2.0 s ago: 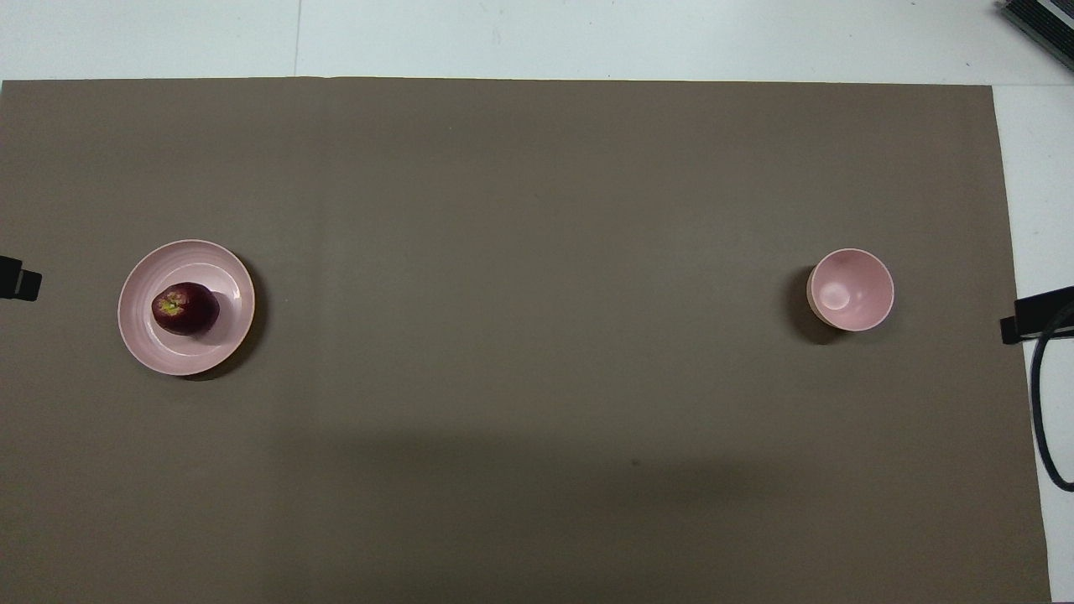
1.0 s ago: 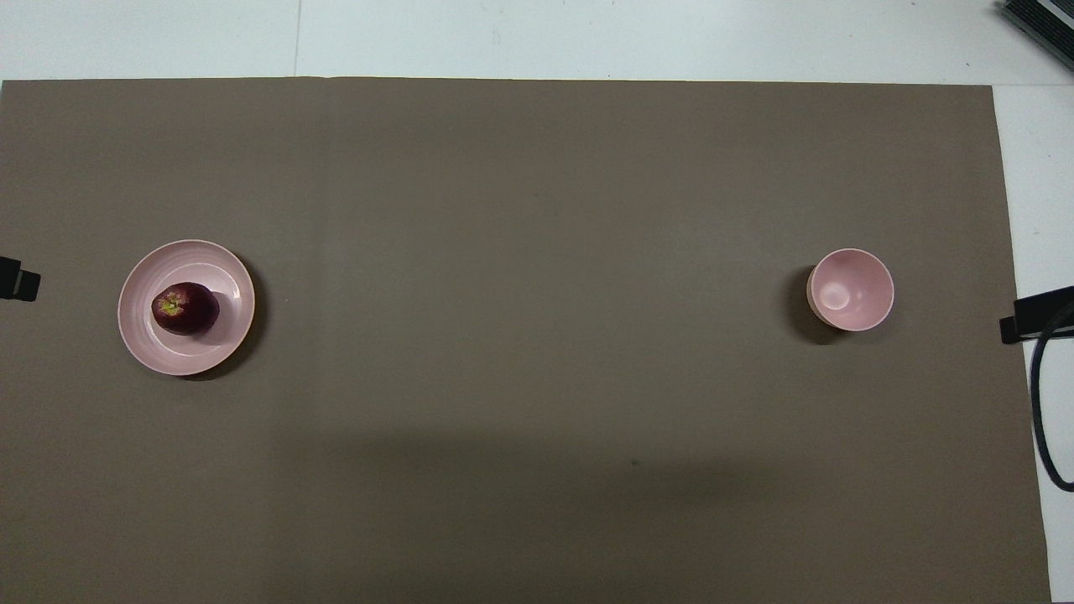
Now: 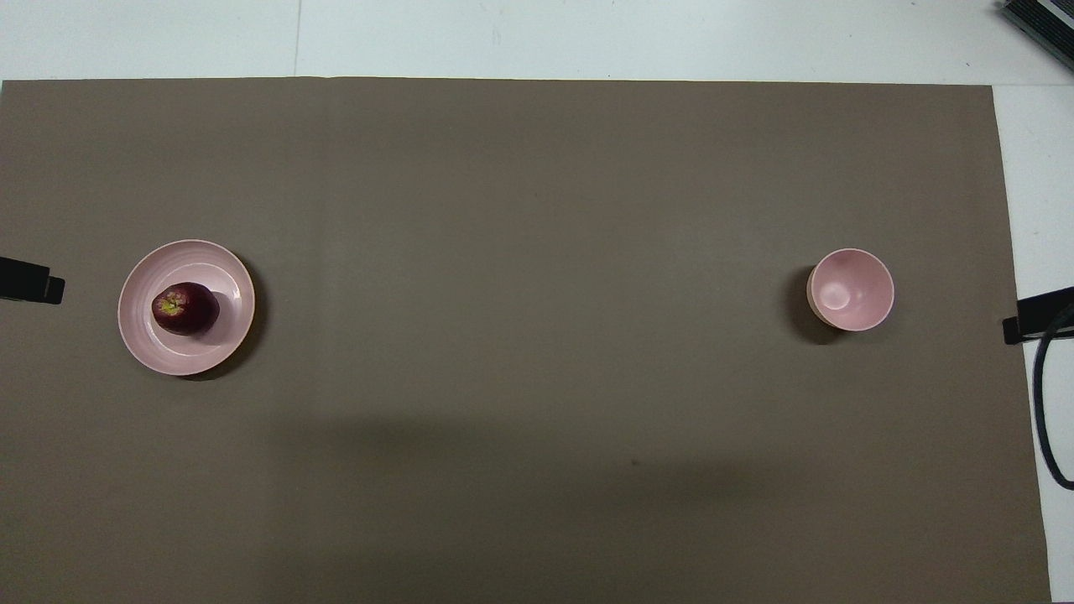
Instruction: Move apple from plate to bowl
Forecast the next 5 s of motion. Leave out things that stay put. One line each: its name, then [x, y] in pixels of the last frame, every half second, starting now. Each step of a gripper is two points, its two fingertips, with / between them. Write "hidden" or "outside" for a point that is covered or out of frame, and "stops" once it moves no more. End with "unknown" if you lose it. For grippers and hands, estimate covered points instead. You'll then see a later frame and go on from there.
dark red apple: [185, 309] [185, 309] [185, 309] [185, 309] [184, 308] [181, 301] [178, 278] [218, 272] [316, 286] [392, 308] [466, 329]
robot's left gripper: [51, 290]/outside [112, 296]/[26, 292] [155, 309]/[82, 308] [201, 314]/[138, 315] [197, 309]/[151, 311] [195, 303]/[149, 304] [193, 279]/[144, 279] [226, 276]/[177, 274] [325, 287]/[285, 293] [396, 307]/[362, 317] [472, 328]/[438, 339]
robot's right gripper: outside/[1013, 332] [1050, 343]/[956, 335] [931, 350]/[852, 322] [806, 360]/[743, 314] [723, 370]/[676, 308] [671, 376]/[638, 305] [615, 382]/[591, 307] [570, 379]/[554, 302] [525, 375]/[520, 298] [517, 378]/[511, 301] [517, 377]/[511, 301]

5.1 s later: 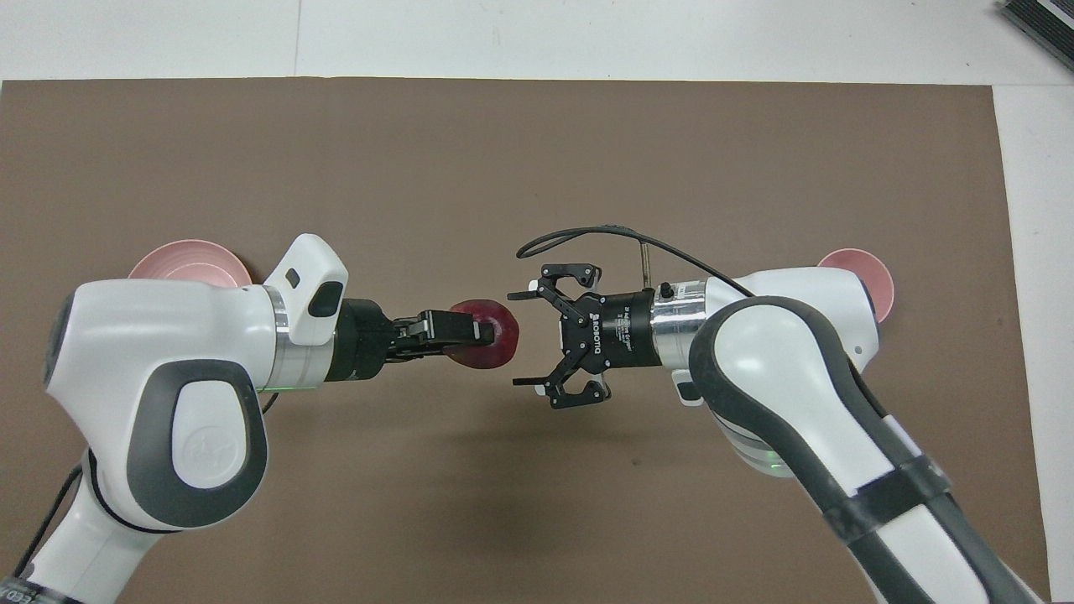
dark red apple: [482, 334] [511, 339] [513, 336] [517, 328] [564, 306] [638, 296] [742, 300] [844, 299] [868, 286] [855, 286] [846, 295]
robot's left gripper: [486, 331]/[451, 342] [518, 337]/[480, 349] [518, 333]/[480, 346] [518, 325]/[464, 342] [429, 308]/[366, 314] [316, 292]/[247, 283] [248, 256]/[169, 241] [160, 255]/[64, 238] [134, 255]/[35, 239] [112, 283]/[12, 270] [97, 295]/outside
robot's right gripper: [517, 377]/[511, 301] [514, 376]/[510, 304] [512, 370]/[507, 306] [516, 362]/[512, 297] [566, 337]/[559, 273] [647, 325]/[631, 265] [753, 322]/[726, 273] [863, 305]/[818, 277] [894, 276]/[846, 258] [877, 274]/[830, 258] [886, 271]/[828, 252]

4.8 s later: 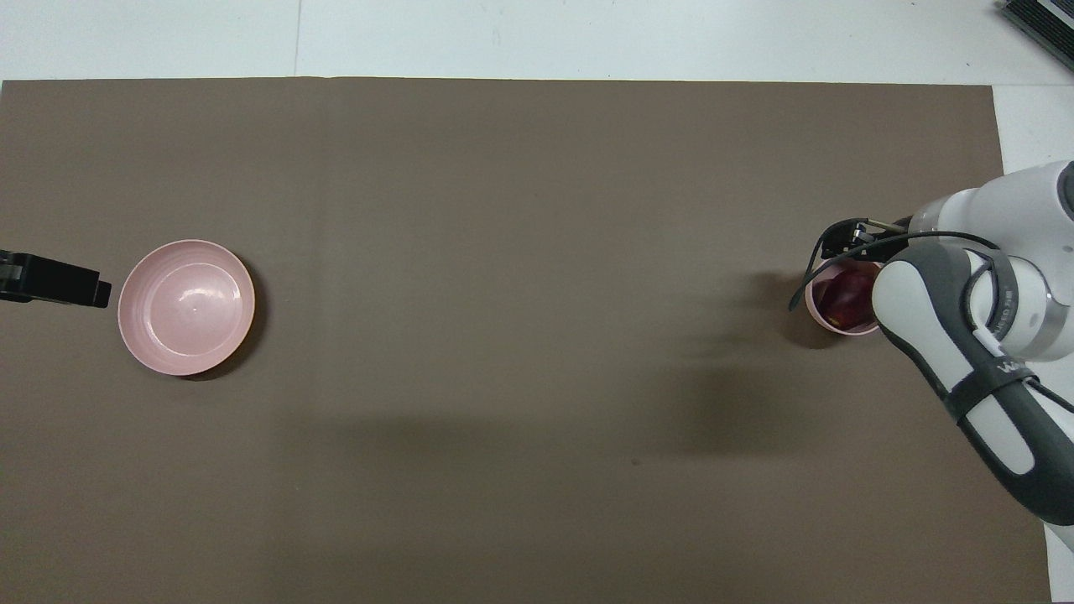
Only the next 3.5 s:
robot's right gripper: [883, 272]/[826, 253] [901, 263]/[838, 254] [931, 270]/[856, 272] [991, 311]/[903, 305] [1025, 308]/[932, 301] [1023, 314]/[929, 307] [1032, 313]/[938, 305] [1035, 313]/[941, 305]

